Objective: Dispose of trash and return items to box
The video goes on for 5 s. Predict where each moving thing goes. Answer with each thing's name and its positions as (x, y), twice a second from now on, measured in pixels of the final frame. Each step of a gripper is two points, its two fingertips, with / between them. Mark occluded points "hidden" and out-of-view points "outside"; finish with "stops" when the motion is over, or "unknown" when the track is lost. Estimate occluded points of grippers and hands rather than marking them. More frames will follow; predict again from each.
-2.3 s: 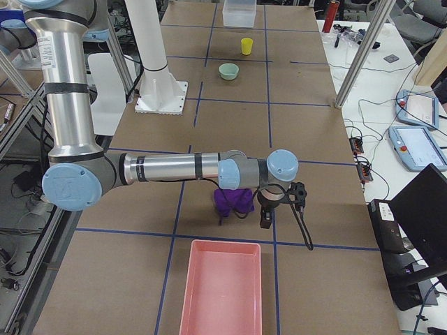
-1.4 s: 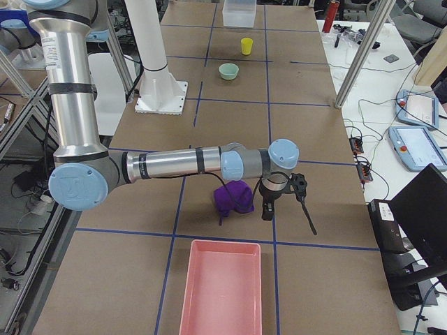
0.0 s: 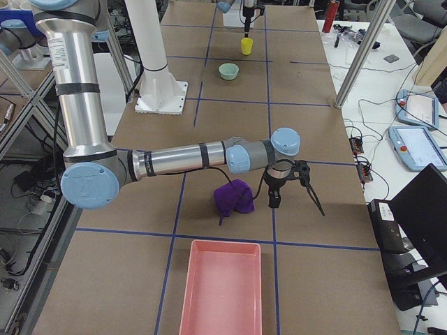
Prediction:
yellow cup: (247, 46) (247, 46) (248, 41) (250, 27) (253, 13) hidden hidden hidden (247, 9) stops
robot's left gripper: (248, 30)/(246, 35) (247, 36)/(245, 41) (247, 40)/(246, 43) (248, 39)/(248, 39) (255, 16)/(255, 16) outside outside (247, 1)/(247, 1) (247, 5)/(247, 5) (247, 5)/(247, 7) (251, 2)/(250, 5)
robot's right gripper: (269, 185)/(272, 206) (268, 186)/(270, 206) (267, 186)/(270, 207) (268, 183)/(270, 203) (266, 159)/(266, 178) (248, 119)/(244, 135) (242, 104)/(236, 118) (250, 127)/(246, 143) (244, 157)/(240, 173) (243, 172)/(239, 188) (243, 180)/(239, 195)

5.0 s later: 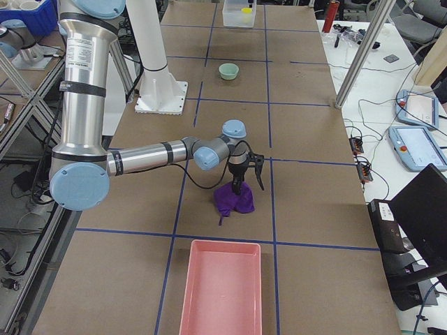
purple cloth: (233, 198) (235, 198) (230, 222) (224, 249) (218, 275) (217, 296) (217, 307) (217, 312) stops
light green bowl: (228, 71) (228, 71) (228, 71) (228, 71) (228, 71) (227, 72) (226, 73) (231, 64) (244, 43) (256, 22) (249, 14)
robot's left gripper: (252, 1)/(251, 5) (261, 3)/(260, 8) (252, 29)/(252, 34) (242, 44)/(243, 48) (236, 53)/(237, 58) (227, 61)/(228, 67) (224, 67)/(224, 71) (228, 66)/(228, 67) (249, 44)/(249, 44) (260, 19)/(260, 19) outside
robot's right gripper: (242, 181)/(239, 195) (240, 188)/(239, 189) (248, 189)/(248, 190) (240, 227)/(240, 228) (225, 268)/(225, 269) (218, 303)/(218, 305) (218, 301)/(219, 316) (230, 275)/(235, 305) (251, 233)/(257, 258) (258, 192)/(263, 214) (258, 174)/(260, 196)

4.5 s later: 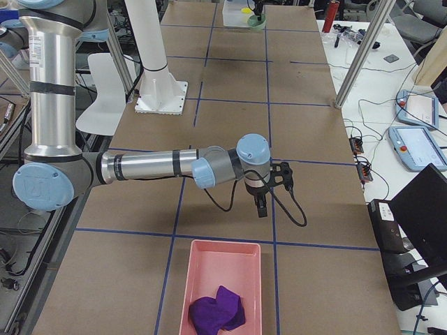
light green bowl: (256, 22) (249, 14) (242, 6) (237, 1) (237, 4) (237, 7) stops
robot's left gripper: (260, 19)/(260, 19) outside outside outside outside outside outside outside/(254, 1) outside stops
robot's right gripper: (258, 192)/(263, 214) (258, 174)/(260, 196) (257, 172)/(258, 194) (256, 173)/(257, 195) (256, 173)/(257, 195) (256, 172)/(257, 194) (258, 171)/(259, 193) (262, 170)/(262, 191) (257, 182)/(259, 204) (252, 188)/(255, 211) (251, 188)/(254, 211)

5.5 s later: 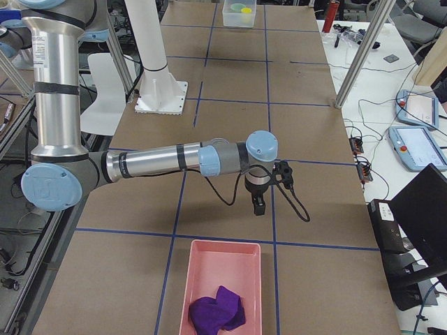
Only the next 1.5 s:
robot's right gripper: (252, 190)/(257, 212) (249, 194)/(254, 217) (245, 201)/(248, 224) (245, 202)/(248, 225)

